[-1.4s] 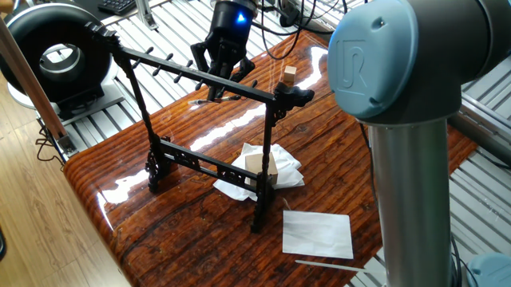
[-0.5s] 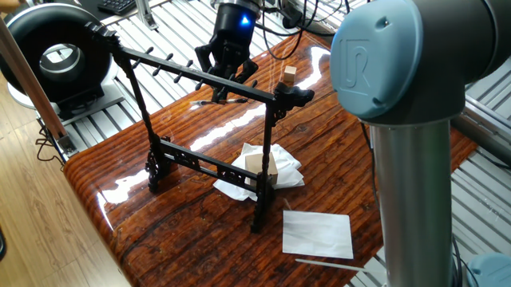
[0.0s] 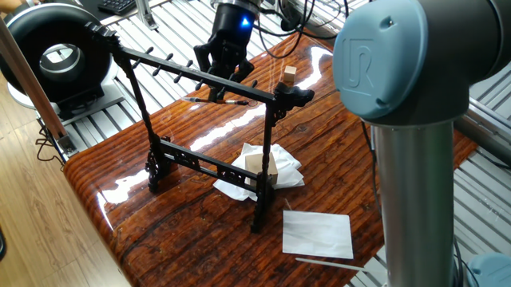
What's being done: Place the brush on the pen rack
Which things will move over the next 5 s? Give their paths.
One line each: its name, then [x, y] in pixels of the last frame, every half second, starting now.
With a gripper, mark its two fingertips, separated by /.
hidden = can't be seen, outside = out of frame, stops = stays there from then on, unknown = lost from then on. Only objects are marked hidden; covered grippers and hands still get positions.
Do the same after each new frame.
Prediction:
calligraphy brush: [216, 101] [216, 101] [215, 101] [214, 100] [215, 95] [212, 88] [211, 86] [209, 84] [212, 85] [222, 90] [226, 89]
gripper: [216, 102]/[216, 102] [213, 102]/[214, 102] [212, 101]/[212, 102] [212, 101]/[213, 101] [214, 97]/[215, 97] [212, 90]/[213, 90] [212, 88]/[213, 88] [211, 87]/[212, 87] [212, 88]/[212, 88] [221, 91]/[221, 92] [228, 92]/[229, 92]

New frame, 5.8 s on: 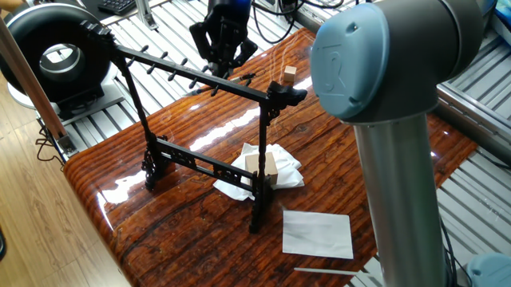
calligraphy brush: [220, 85] [216, 82] [218, 88] [218, 91] stops

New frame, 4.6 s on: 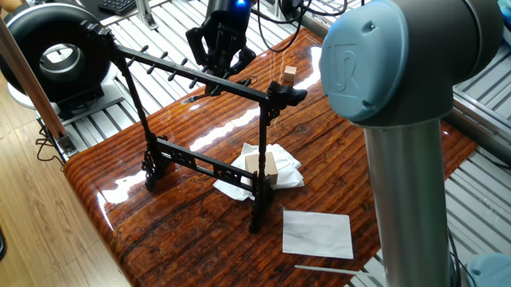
calligraphy brush: [215, 92] [216, 93] [216, 94] [220, 95] [224, 96] [234, 98] [236, 97] [230, 93] [223, 89] [217, 85] [211, 82]
gripper: [216, 94]/[216, 94] [218, 95]/[218, 96] [217, 96]/[218, 96] [217, 97]/[218, 97] [225, 97]/[226, 97] [240, 98]/[241, 98] [245, 98]/[246, 98] [239, 94]/[240, 94] [231, 91]/[231, 91] [220, 88]/[220, 88] [214, 84]/[215, 84]

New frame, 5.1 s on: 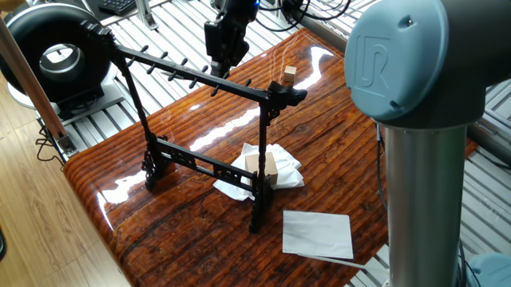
gripper: [214, 84]/[214, 84] [214, 83]/[214, 83] [213, 82]/[214, 83] [209, 82]/[209, 82] [204, 81]/[205, 81] [206, 82]/[207, 82] [208, 82]/[209, 83] [202, 80]/[202, 80] [198, 77]/[199, 78] [202, 80]/[203, 80] [205, 82]/[205, 82]

